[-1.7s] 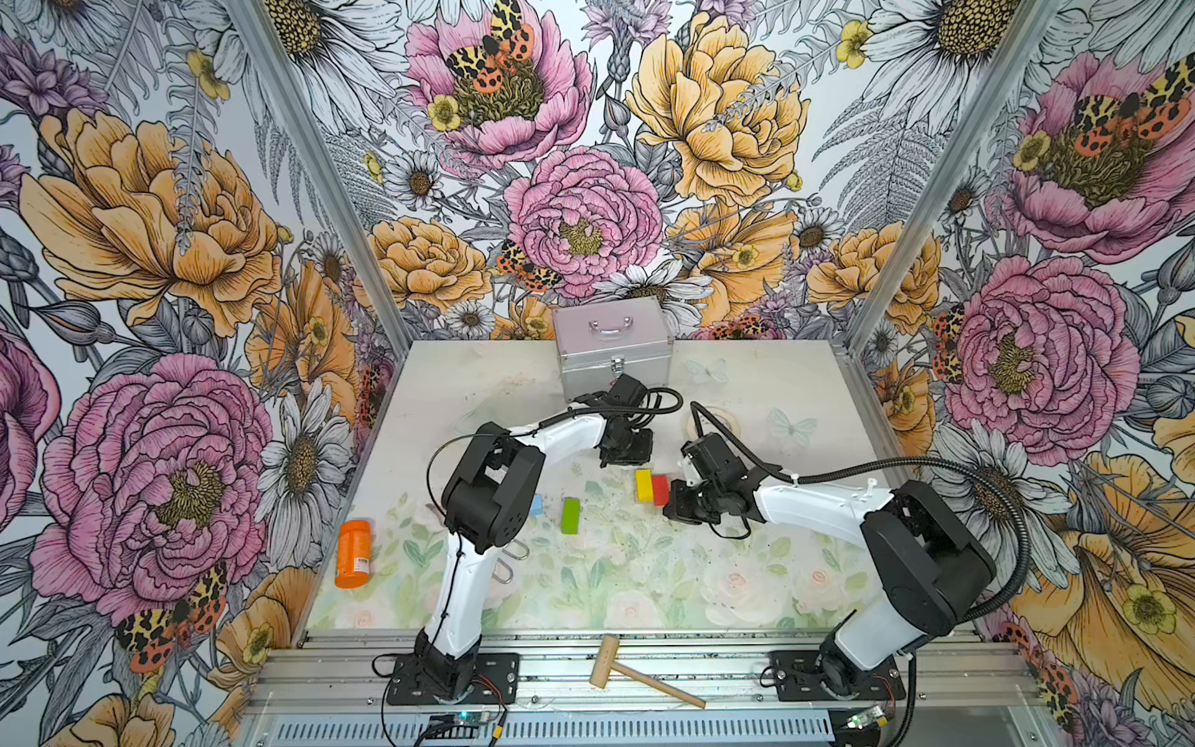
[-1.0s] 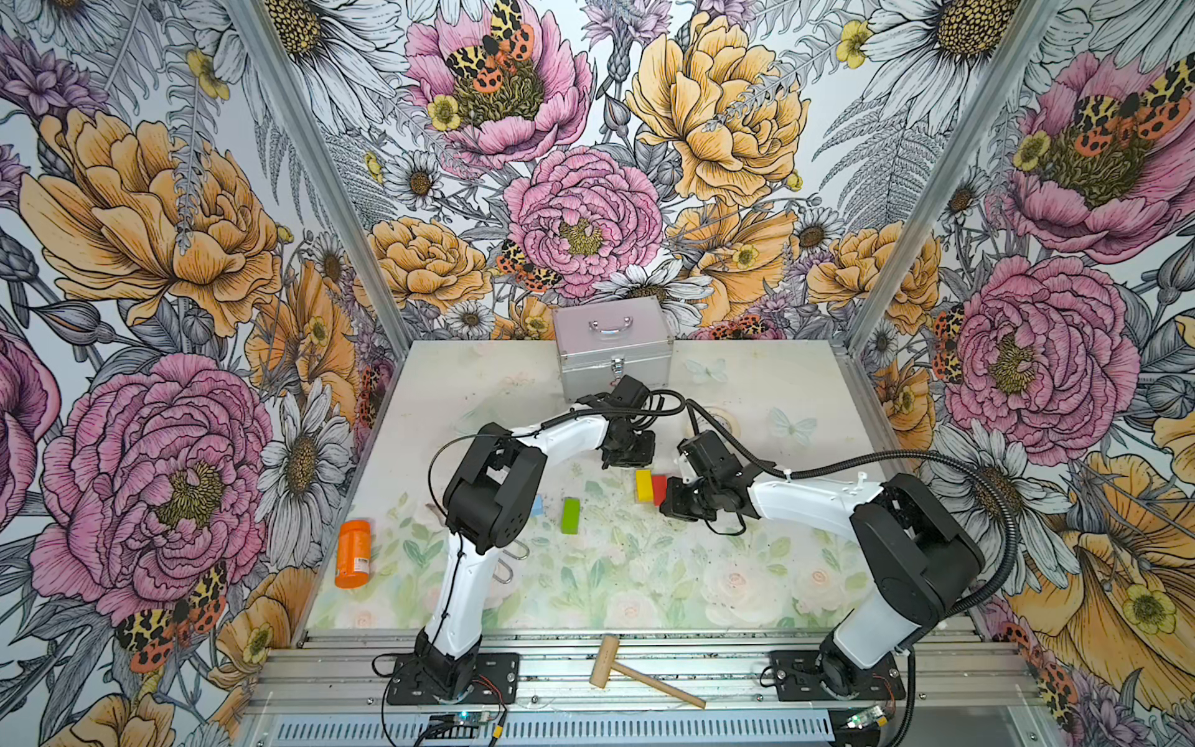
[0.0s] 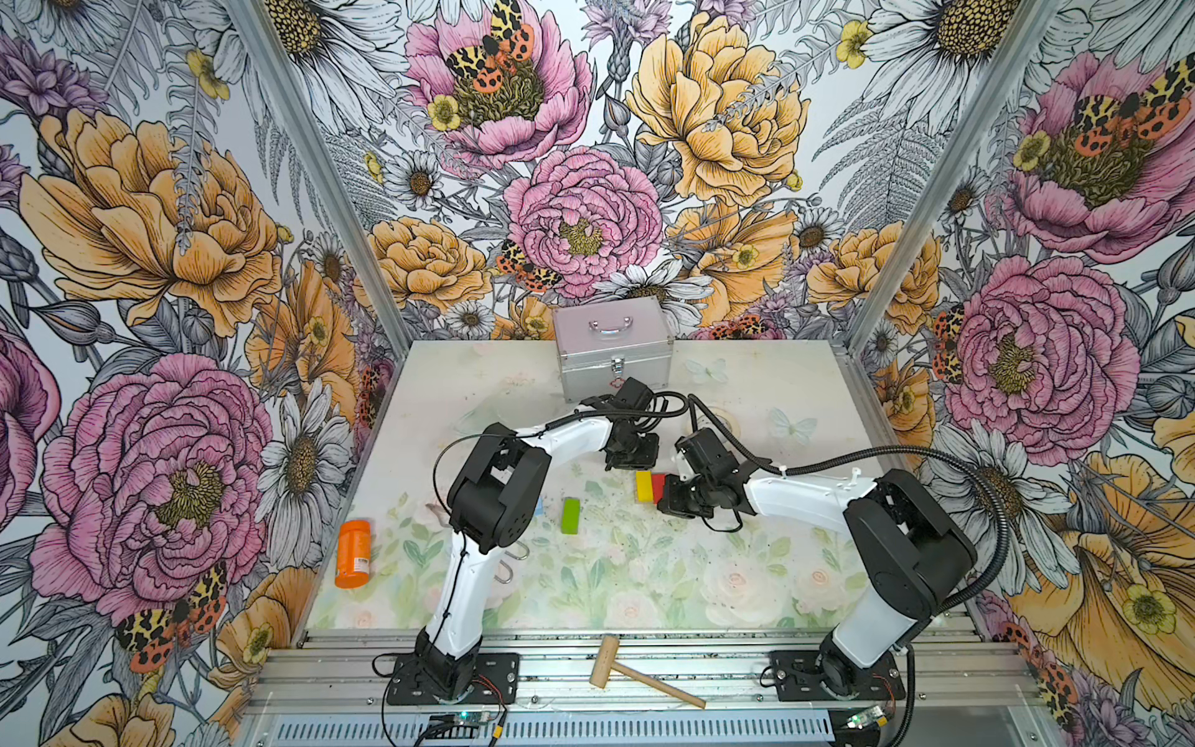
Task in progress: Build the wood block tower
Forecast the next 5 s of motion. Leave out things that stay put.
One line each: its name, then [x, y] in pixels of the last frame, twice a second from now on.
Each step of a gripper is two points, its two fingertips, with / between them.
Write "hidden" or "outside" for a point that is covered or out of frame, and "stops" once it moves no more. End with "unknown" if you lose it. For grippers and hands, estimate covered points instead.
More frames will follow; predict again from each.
left gripper: [640, 467]/[646, 467] [642, 467]/[647, 467] [642, 467]/[648, 467] [643, 464]/[649, 464] [637, 457]/[643, 457] [590, 472]/[598, 472] [560, 503]/[579, 505] [558, 510]/[583, 512] stops
right gripper: [657, 502]/[659, 508] [657, 502]/[659, 508] [657, 502]/[659, 508] [657, 500]/[659, 506] [657, 489]/[659, 495] [667, 479]/[667, 484] stops

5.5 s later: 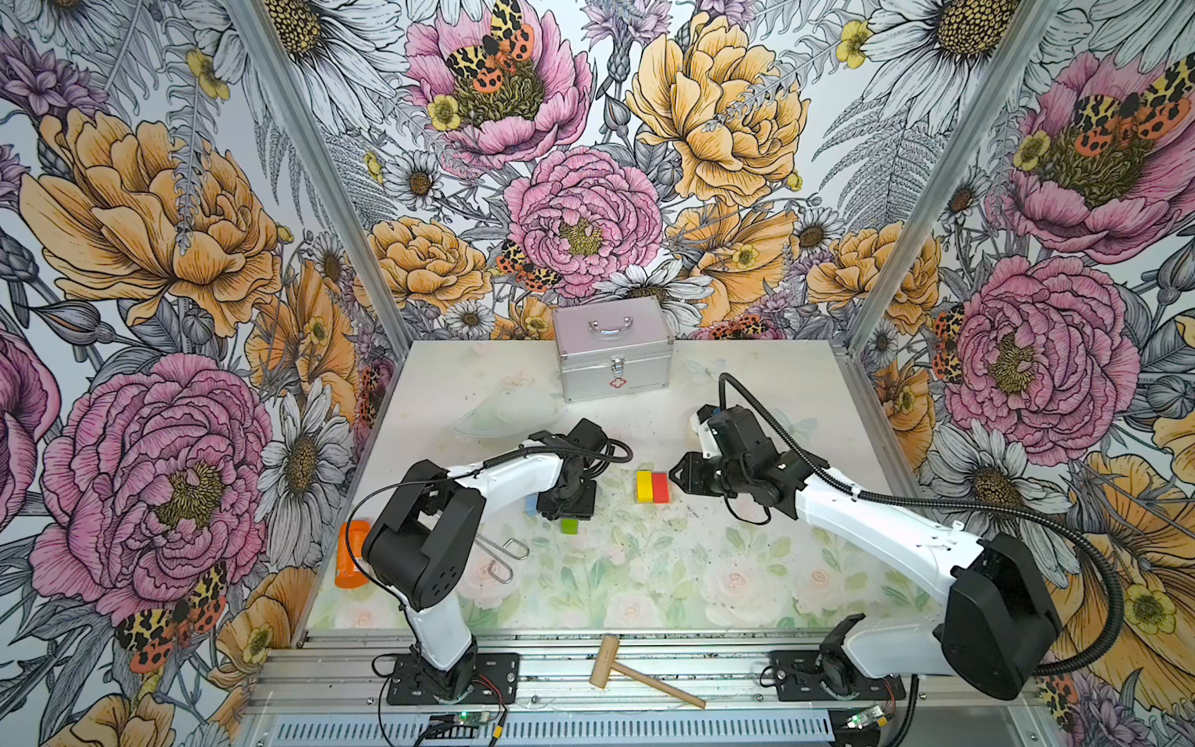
left gripper: [558, 515]/[583, 517] [560, 517]/[579, 519] [560, 517]/[579, 519] [561, 517]/[580, 519] [561, 517]/[580, 519] [569, 511]/[587, 514] [604, 482]/[619, 491] [642, 469]/[652, 482] stops
right gripper: [668, 471]/[670, 480] [665, 469]/[668, 482] [665, 469]/[668, 482] [664, 470]/[668, 482] [663, 471]/[667, 483] [668, 471]/[672, 483] [693, 465]/[696, 477] [719, 463]/[723, 476] [732, 464]/[735, 477] stops

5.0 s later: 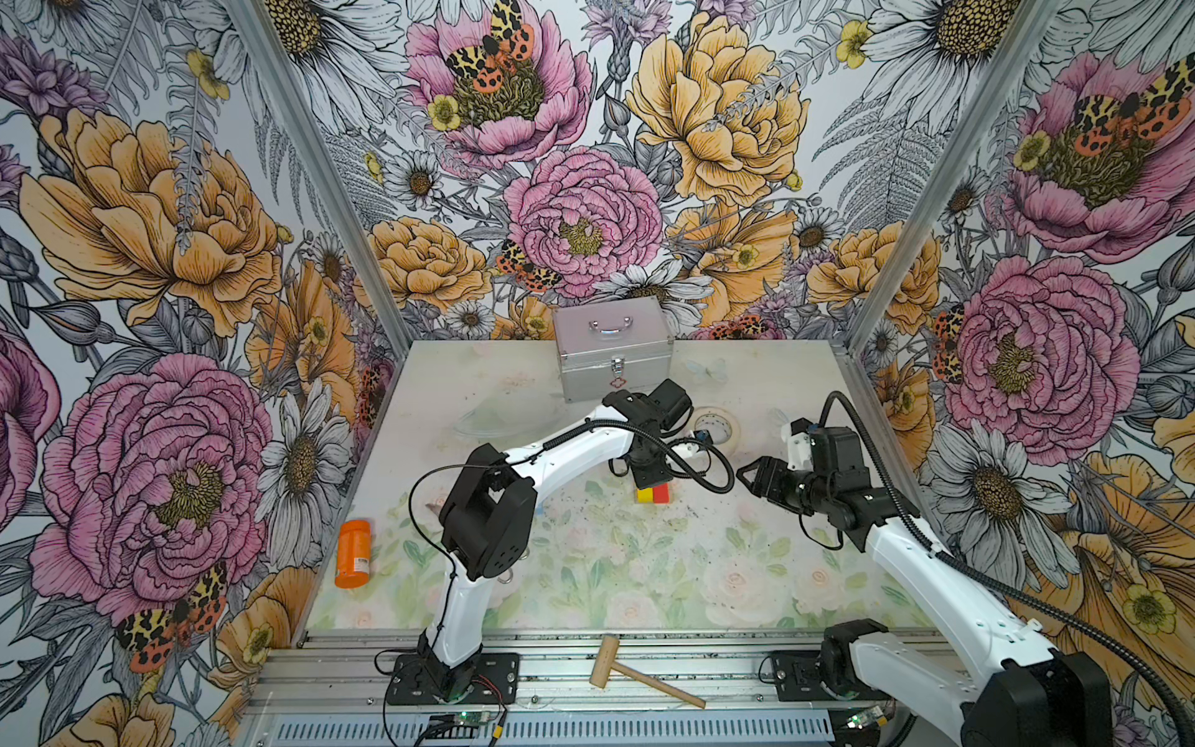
left gripper: [652, 467]/[654, 482] [652, 471]/[654, 486] [650, 472]/[652, 487] [650, 472]/[652, 487] [651, 471]/[652, 486] [652, 470]/[652, 485] [652, 467]/[654, 484] [652, 464]/[654, 485] [655, 457]/[657, 477] [647, 443]/[652, 461] [619, 446]/[617, 456]
right gripper: [736, 469]/[739, 480] [736, 469]/[739, 480] [736, 470]/[739, 481] [736, 472]/[739, 483] [736, 473]/[739, 484] [736, 475]/[739, 486] [736, 478]/[739, 487] [736, 478]/[739, 487] [736, 478]/[740, 487] [733, 476]/[736, 485] [697, 458]/[699, 466]

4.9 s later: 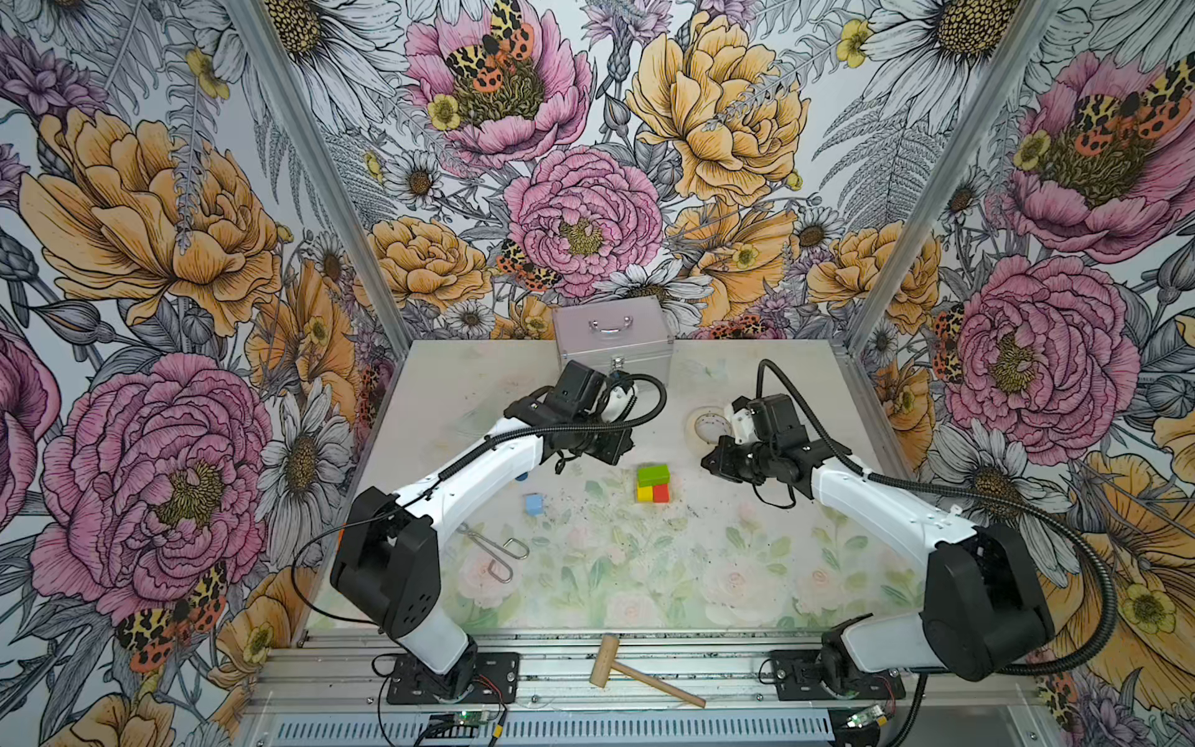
left gripper: [618, 446]/[616, 456] [625, 448]/[623, 454] [629, 453]/[627, 459] [629, 464]/[628, 469] [631, 469]/[629, 474] [634, 469]/[633, 474] [641, 448]/[639, 453] [642, 451]/[640, 457] stops
right gripper: [700, 459]/[702, 467] [678, 451]/[680, 457] [663, 449]/[665, 454] [657, 454]/[659, 458] [659, 459]/[661, 463] [661, 459]/[663, 465] [659, 453]/[661, 459] [674, 458]/[676, 464] [674, 467]/[676, 472] stops

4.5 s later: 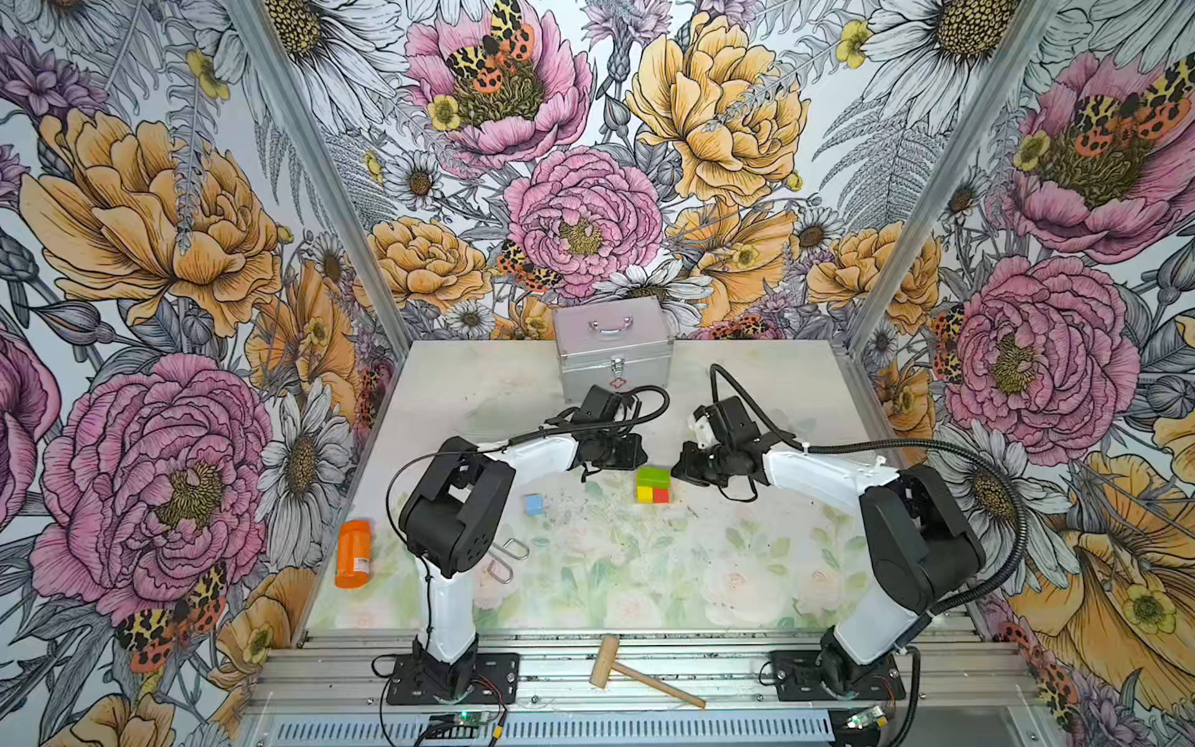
left gripper: [648, 456]/[646, 461] [648, 458]/[646, 463] [648, 459]/[646, 465] [648, 460]/[647, 466] [650, 457]/[648, 463] [652, 443]/[650, 448] [624, 444]/[622, 450] [622, 471]/[620, 476] stops

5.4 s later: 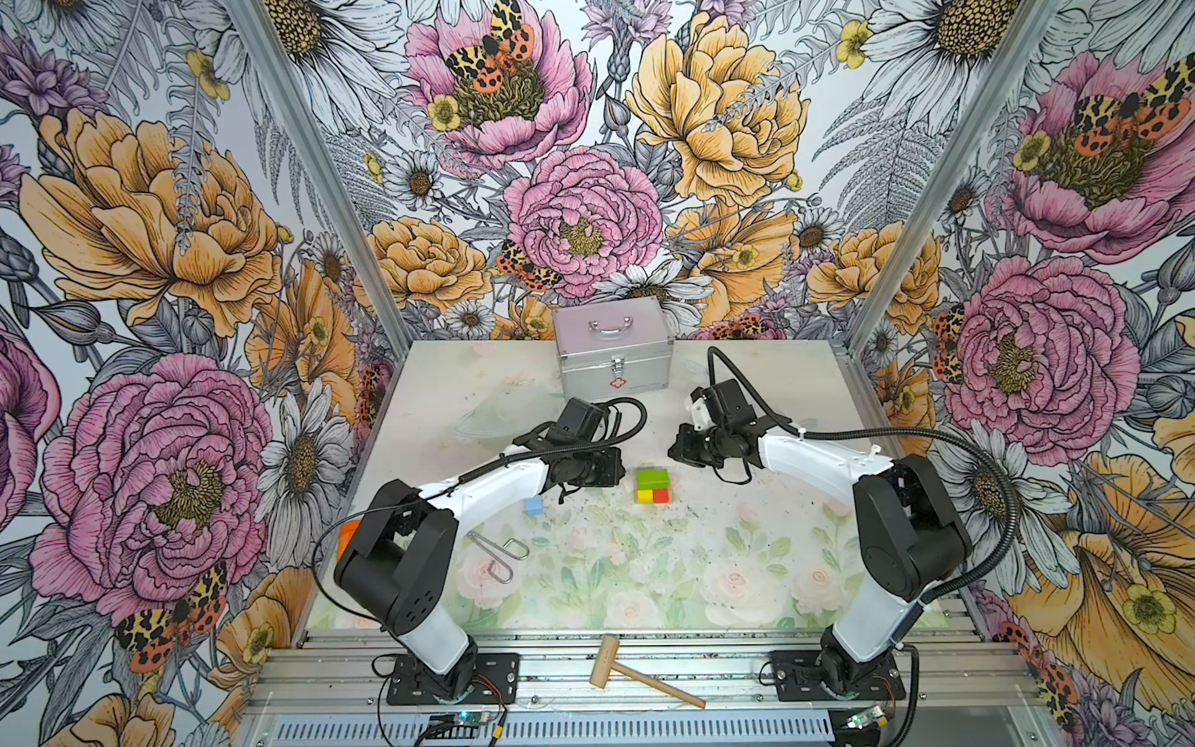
left gripper: [624, 471]/[622, 476] [551, 478]/[558, 478] [523, 502]/[543, 500] [522, 505]/[543, 504] [521, 508]/[544, 506] [523, 507]/[545, 504] [525, 506]/[544, 503] [525, 506]/[543, 504] [530, 496]/[549, 494] [572, 470]/[589, 470] [617, 462]/[633, 466]
right gripper: [667, 450]/[668, 456] [680, 439]/[682, 444] [691, 443]/[693, 450] [691, 443]/[694, 452] [691, 443]/[695, 454] [692, 444]/[696, 456] [695, 444]/[698, 456] [695, 444]/[698, 456] [695, 444]/[698, 456] [700, 449]/[704, 460] [716, 454]/[720, 465]

